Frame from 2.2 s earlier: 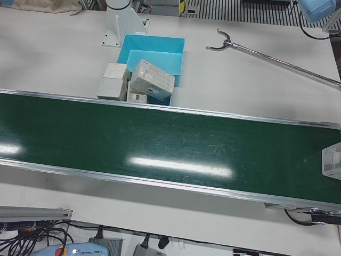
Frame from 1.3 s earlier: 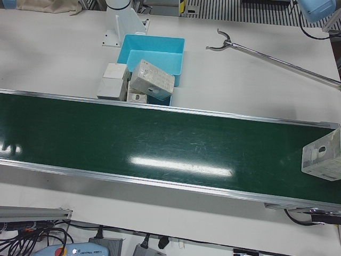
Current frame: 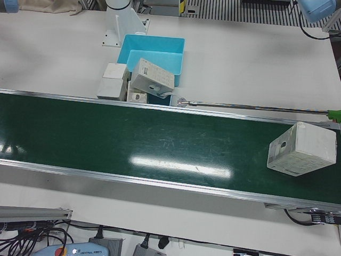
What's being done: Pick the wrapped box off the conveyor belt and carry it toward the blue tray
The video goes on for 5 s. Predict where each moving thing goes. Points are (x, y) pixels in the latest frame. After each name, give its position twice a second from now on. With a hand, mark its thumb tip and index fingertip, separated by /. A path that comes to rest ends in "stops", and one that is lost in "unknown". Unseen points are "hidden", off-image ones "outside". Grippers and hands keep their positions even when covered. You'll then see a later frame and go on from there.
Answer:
large wrapped white box: (302, 149) (290, 147) (279, 146) (267, 145) (252, 143) (237, 141) (222, 139) (207, 137) (191, 136) (176, 134) (162, 133)
blue plastic tray: (151, 60) (151, 60) (151, 59) (151, 59) (151, 59) (151, 59) (151, 63) (152, 67) (150, 74) (147, 83) (144, 91)
second blue plastic tray: (137, 96) (148, 97) (159, 97) (170, 98) (207, 77) (245, 56) stops
metal reacher tool: (256, 107) (265, 106) (273, 104) (282, 103) (298, 72) (314, 40) (287, 60) (259, 83) (256, 97) (273, 105) (288, 113)
wrapped printed carton: (152, 78) (162, 79) (172, 79) (182, 79) (206, 60) (229, 40) stops
small wrapped white box: (116, 74) (125, 77) (134, 79) (144, 82) (198, 71) (254, 61) stops
small wrapped white box: (112, 90) (123, 92) (134, 94) (146, 96) (208, 72) (271, 48) stops
wrapped white carton: (137, 95) (148, 96) (160, 97) (171, 99) (209, 73) (247, 47) stops

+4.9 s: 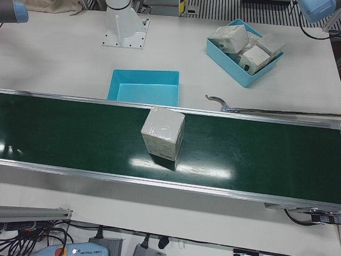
large wrapped white box: (163, 133) (152, 131) (138, 130) (125, 128) (112, 127) (98, 125) (87, 124) (76, 123) (63, 121) (50, 120) (40, 118)
second blue plastic tray: (245, 54) (245, 54) (252, 56) (265, 60) (281, 66) (298, 72) (301, 67) (294, 52) (281, 54) (270, 57) (270, 57)
wrapped printed carton: (229, 39) (229, 39) (236, 42) (250, 56) (269, 78) (288, 100) (296, 109) stops
small wrapped white box: (254, 60) (254, 60) (262, 62) (274, 68) (288, 76) (302, 84) (305, 86) (300, 83) (299, 85) stops
small wrapped white box: (271, 46) (271, 46) (277, 48) (291, 58) (310, 75) (328, 92) (335, 103) (334, 109) (337, 115) (339, 120) hidden
wrapped white carton: (248, 45) (248, 45) (254, 46) (272, 55) (295, 70) (318, 84) (328, 91) stops
five-fingered robot hand: outside outside outside outside outside outside outside (5, 81)/(0, 131) (10, 82)/(0, 133) (16, 84)/(1, 137) (25, 88)/(4, 140)
human hand: outside (324, 84)/(316, 78) (304, 70)/(300, 65) outside outside outside outside (323, 42)/(321, 33) outside outside outside

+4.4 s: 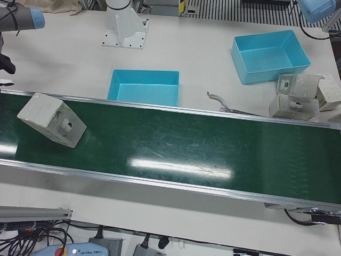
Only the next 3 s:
large wrapped white box: (52, 120) (41, 119) (32, 116) (30, 111) (28, 105) (53, 79) (81, 51)
wrapped printed carton: (294, 109) (294, 109) (294, 109) (294, 110) (293, 110) (311, 113) (330, 117)
five-fingered robot hand: (14, 83)/(0, 136) (24, 87)/(4, 140) (32, 90)/(9, 142) (33, 90)/(19, 136) (35, 89)/(30, 130) (57, 65)/(57, 103) (80, 38)/(84, 74)

